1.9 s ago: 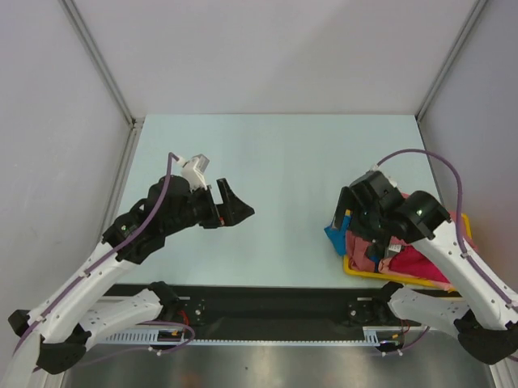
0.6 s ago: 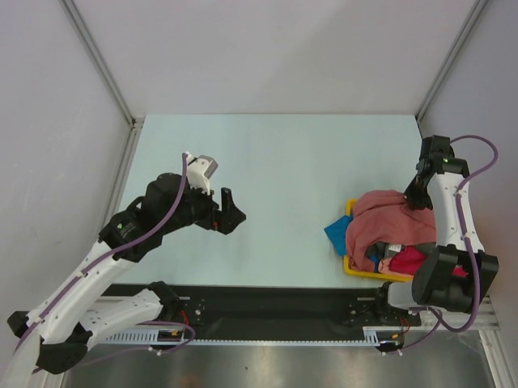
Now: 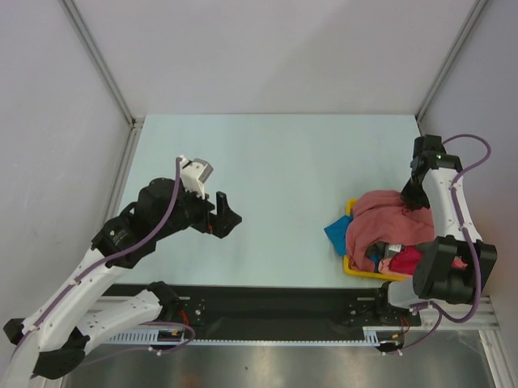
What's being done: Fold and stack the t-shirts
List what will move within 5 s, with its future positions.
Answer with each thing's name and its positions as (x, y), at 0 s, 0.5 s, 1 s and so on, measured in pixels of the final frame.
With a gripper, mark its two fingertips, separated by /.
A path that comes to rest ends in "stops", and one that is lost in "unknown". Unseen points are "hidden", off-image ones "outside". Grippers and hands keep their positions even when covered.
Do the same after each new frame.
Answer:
salmon-pink t-shirt: (398, 226) (416, 212) (405, 175) (342, 143) (266, 140) (246, 163) (238, 172) (238, 172) (238, 172) (233, 173) (232, 168)
robot's left gripper: (215, 206)/(240, 217) (216, 207)/(241, 219) (211, 202)/(237, 212) (175, 198)/(202, 201) (161, 205)/(188, 203) (189, 202)/(210, 194) (186, 195)/(204, 183) (193, 187)/(210, 174) (191, 181)/(204, 169) (195, 162)/(195, 162) (170, 139)/(170, 139)
robot's right gripper: (413, 208)/(413, 208) (469, 121)/(469, 121) outside outside (253, 81)/(275, 92) (297, 203)/(311, 208) (303, 204)/(322, 210) (269, 209)/(291, 215) (238, 196)/(252, 202) (246, 188)/(246, 188) (288, 150)/(288, 150)

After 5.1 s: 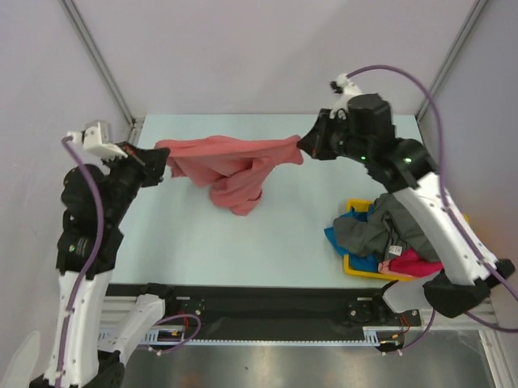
salmon-pink t-shirt: (231, 167) (190, 220) (194, 200) (216, 190) (216, 199) (235, 202) (286, 201) (286, 201) (284, 201) (264, 194) (259, 195)
robot's left gripper: (166, 146)/(166, 146) (138, 125)/(138, 125) (203, 98)/(203, 98) (181, 129)/(181, 129) (180, 138)/(180, 138) (175, 164)/(175, 164) (165, 198)/(188, 188) (226, 226)/(248, 218) (216, 205)/(216, 205) (195, 202)/(217, 192) (224, 218)/(232, 215)
robot's right gripper: (299, 143)/(299, 143) (344, 118)/(344, 118) (304, 166)/(318, 168) (253, 229)/(273, 230) (239, 240)/(257, 241) (300, 192)/(300, 192) (318, 162)/(343, 164) (319, 207)/(342, 215) (315, 199)/(320, 200) (284, 175)/(303, 179) (311, 193)/(326, 197)

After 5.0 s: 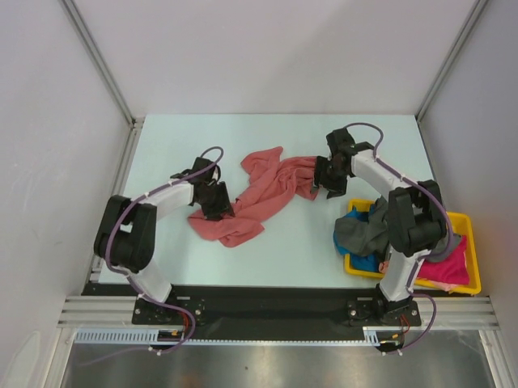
salmon-pink t-shirt: (260, 195) (253, 190) (250, 189) (250, 189) (251, 190) (253, 194) (254, 194) stops
robot's left gripper: (223, 218)/(233, 214) (206, 202)/(206, 202) (198, 201)/(200, 200) (191, 198)/(205, 191) (190, 205)/(204, 198) (191, 210)/(205, 203) (205, 212)/(216, 207) (251, 216)/(262, 214) (277, 222)/(290, 219) (278, 219)/(288, 215) (274, 209)/(274, 209)
robot's right gripper: (311, 193)/(327, 197) (305, 195)/(316, 200) (313, 203)/(313, 203) (310, 197)/(319, 200) (303, 206)/(303, 206) (312, 231)/(329, 232) (306, 213)/(311, 216) (300, 191)/(313, 196) (315, 217)/(327, 221) (313, 217)/(325, 221) (305, 228)/(319, 232)

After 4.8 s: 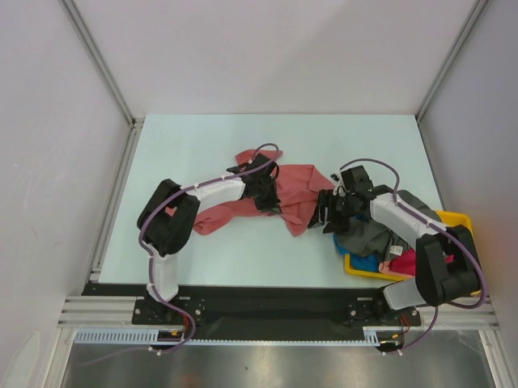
robot's left gripper: (281, 212)/(281, 212) (266, 210)/(266, 210) (257, 225)/(257, 225) (230, 209)/(243, 207) (226, 206)/(238, 205) (229, 211)/(240, 210) (230, 211)/(237, 210) (231, 212)/(235, 211) (230, 215)/(230, 215) (229, 213)/(230, 213) (228, 210)/(234, 210)
robot's right gripper: (309, 227)/(323, 231) (289, 226)/(300, 229) (298, 224)/(306, 230) (300, 196)/(311, 202) (304, 203)/(323, 209) (308, 214)/(326, 221) (293, 225)/(311, 231) (289, 228)/(306, 233) (279, 233)/(295, 243) (268, 236)/(276, 249) (275, 239)/(281, 251)

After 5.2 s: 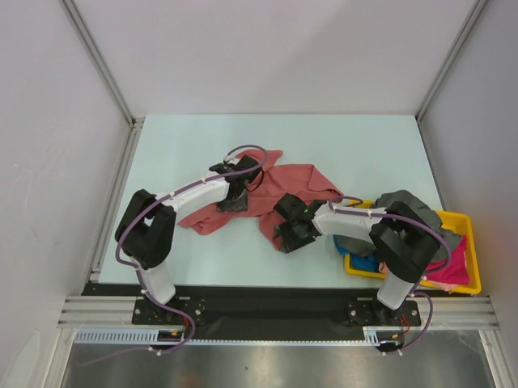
salmon-pink t-shirt: (261, 197) (261, 197) (261, 196) (252, 185) (220, 171) (189, 198) (196, 209) (187, 186) (169, 229) (235, 220) (251, 204)
robot's left gripper: (225, 210)/(237, 210) (224, 210)/(238, 210) (228, 215)/(234, 215) (215, 186)/(215, 186) (98, 129)/(98, 129) outside (16, 51)/(16, 51) outside outside (203, 92)/(203, 92) (204, 97)/(204, 97)
robot's right gripper: (276, 239)/(280, 249) (275, 243)/(278, 250) (279, 244)/(279, 244) (293, 212)/(293, 212) (341, 141)/(341, 141) (395, 133)/(395, 133) (355, 111)/(355, 111) (367, 120)/(367, 120) (382, 134)/(382, 134) (325, 137)/(325, 137) (327, 129)/(327, 129)

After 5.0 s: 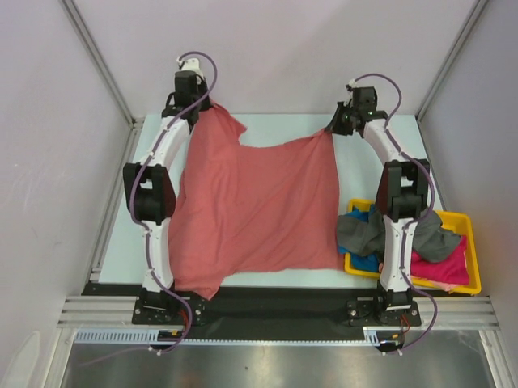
salmon-pink t-shirt: (252, 205) (245, 189) (243, 190) (243, 198) (243, 205) (242, 208) stops
robot's left gripper: (207, 98)/(207, 98) (185, 79)/(185, 79) (185, 80)/(185, 80) (182, 106)/(182, 106) (171, 131)/(171, 131) (174, 158)/(174, 158) (170, 160)/(170, 160) (167, 163)/(167, 163) (158, 172)/(175, 164) (160, 162)/(176, 156) (168, 160)/(181, 154)
robot's right gripper: (327, 131)/(327, 131) (326, 123)/(326, 123) (330, 122)/(330, 122) (336, 131)/(336, 131) (339, 148)/(339, 148) (339, 165)/(339, 165) (335, 170)/(335, 170) (336, 173)/(336, 173) (333, 171)/(347, 177) (327, 152)/(342, 157) (327, 158)/(340, 162)

